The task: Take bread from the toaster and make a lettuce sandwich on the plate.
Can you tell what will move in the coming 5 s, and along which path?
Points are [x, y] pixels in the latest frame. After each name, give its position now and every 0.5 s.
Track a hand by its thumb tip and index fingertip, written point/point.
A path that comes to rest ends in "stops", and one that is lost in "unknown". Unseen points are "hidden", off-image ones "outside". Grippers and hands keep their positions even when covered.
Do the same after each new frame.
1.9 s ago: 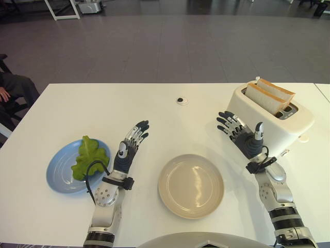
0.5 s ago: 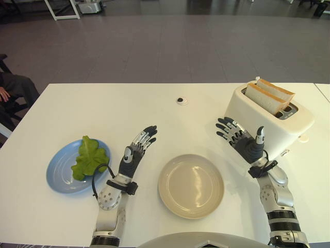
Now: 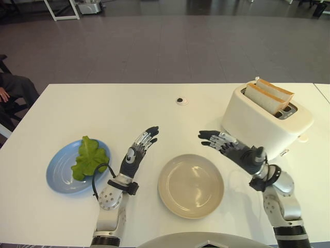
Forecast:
slice of white bread: [273, 98] [272, 97] [271, 97] [290, 69] [306, 49] [196, 176] [183, 181] stops
green lettuce leaf: [90, 159] [89, 160] [89, 160] [89, 160] [89, 160] [89, 160] [89, 160] [90, 160] [89, 159] [86, 159] [83, 159]
beige plate: [191, 186] [191, 186] [191, 186] [191, 186] [191, 186] [190, 187] [184, 183] stops
left robot hand: [131, 149]/[158, 127] [134, 148]/[160, 127] [135, 149]/[162, 128] [136, 149]/[162, 128] [136, 150]/[162, 128] [136, 147]/[162, 125] [136, 147]/[162, 125] [112, 156]/[112, 135] [95, 161]/[81, 144] [88, 162]/[80, 150] [81, 163]/[79, 157]
right robot hand: [262, 147]/[199, 132] [293, 91]/[296, 69] [283, 106]/[289, 89] [311, 79]/[315, 66] outside [208, 167]/[202, 157] [201, 161]/[190, 147] [216, 146]/[195, 125] [224, 137]/[198, 112] [223, 137]/[198, 112] [221, 136]/[198, 112]

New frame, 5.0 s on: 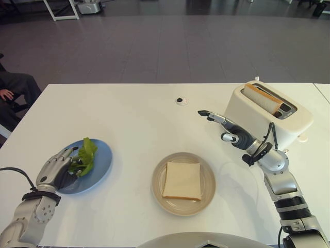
slice of white bread: [262, 102] [262, 102] [262, 102] [262, 102] [261, 102] [256, 96] [232, 103] [185, 172] stops
green lettuce leaf: [83, 159] [173, 167] [186, 179] [185, 178] [184, 178] [184, 178] [185, 178] [185, 179] [187, 178] [189, 178] [189, 176]
left robot hand: [81, 163]/[79, 157] [164, 178]/[169, 163] [185, 200]/[184, 166] [171, 183]/[174, 159] [164, 169]/[172, 134] [162, 170]/[172, 135] [154, 171]/[164, 130] [163, 192]/[172, 138] [171, 202]/[179, 154] [179, 212]/[186, 170] [183, 211]/[191, 165]
right robot hand: [221, 136]/[198, 112] [225, 132]/[203, 107] [224, 132]/[202, 108] [233, 127]/[216, 101] [268, 105]/[275, 78] [267, 100]/[272, 87] [256, 100]/[258, 88] [199, 158]/[196, 147] [209, 147]/[198, 130] [219, 135]/[200, 114] [234, 158]/[206, 133]

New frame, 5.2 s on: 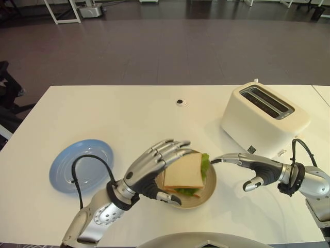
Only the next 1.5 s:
slice of white bread: [183, 177] [183, 177] [178, 141] [178, 126]
slice of white bread: [183, 171] [184, 171] [177, 136] [178, 119]
green lettuce leaf: [189, 175] [189, 175] [183, 139] [184, 123]
beige plate: [185, 179] [185, 179] [179, 141] [180, 125]
left robot hand: [181, 204]/[192, 150] [154, 227]/[159, 215] [167, 170]/[169, 162] [177, 177]/[180, 153]
right robot hand: [244, 189]/[211, 162] [229, 227]/[220, 219] [199, 171]/[196, 163] [195, 171]/[186, 147]

